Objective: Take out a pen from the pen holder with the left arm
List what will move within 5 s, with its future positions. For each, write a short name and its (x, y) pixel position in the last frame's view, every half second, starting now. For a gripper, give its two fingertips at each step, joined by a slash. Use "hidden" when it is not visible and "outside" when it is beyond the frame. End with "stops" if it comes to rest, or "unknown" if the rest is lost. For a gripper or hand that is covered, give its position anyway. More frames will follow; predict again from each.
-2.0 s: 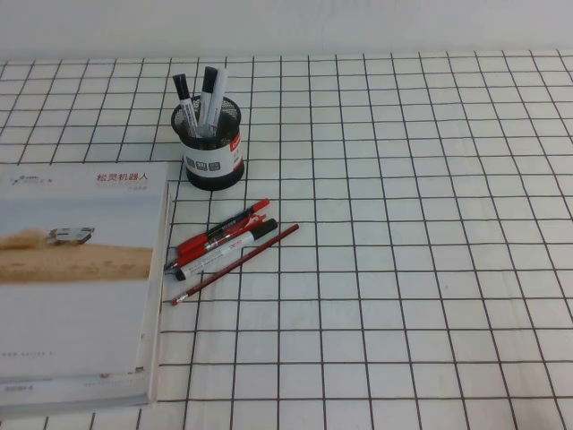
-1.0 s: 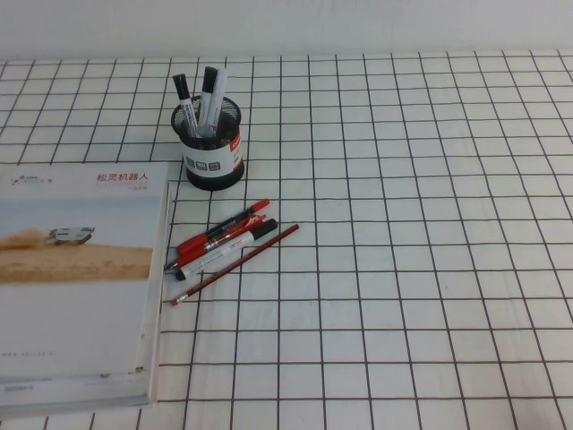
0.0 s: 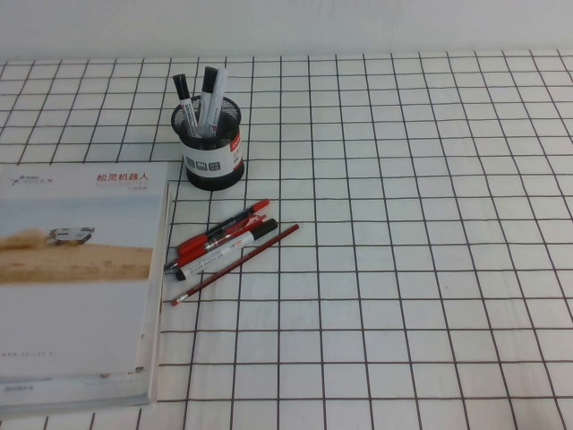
black robot gripper: outside outside outside outside outside outside (107, 128)/(133, 124) (129, 109)/(158, 105) (151, 90)/(183, 86) (161, 85)/(193, 82) (166, 91)/(193, 89)

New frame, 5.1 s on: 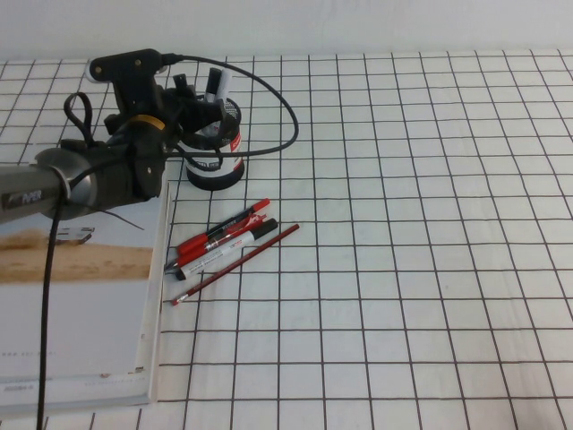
white marker with black cap: (192, 124) (189, 120) (176, 64) (160, 150) (204, 217) (232, 260) (234, 263) (233, 260) stops
black robot gripper: (167, 92)/(192, 90) (174, 88)/(188, 87) (165, 20)/(181, 18) (175, 97)/(188, 101) (231, 180)/(240, 186) (266, 234)/(272, 242) (266, 240)/(272, 248) (263, 238)/(271, 248) (260, 237)/(270, 248) (226, 231)/(237, 241) (184, 224)/(195, 231)

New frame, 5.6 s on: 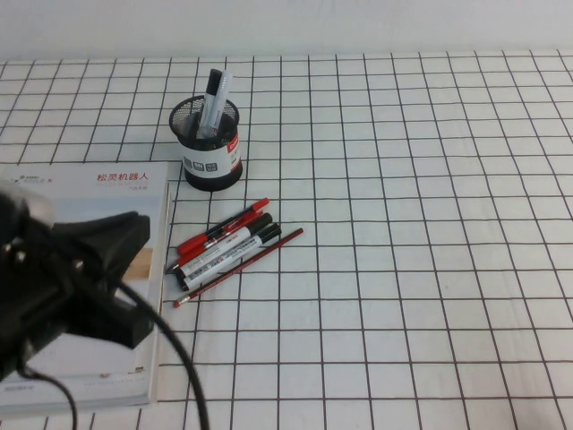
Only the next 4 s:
black robot gripper: (134, 215)/(146, 220) (95, 243)/(108, 249) (56, 271)/(70, 279) outside outside outside outside outside outside

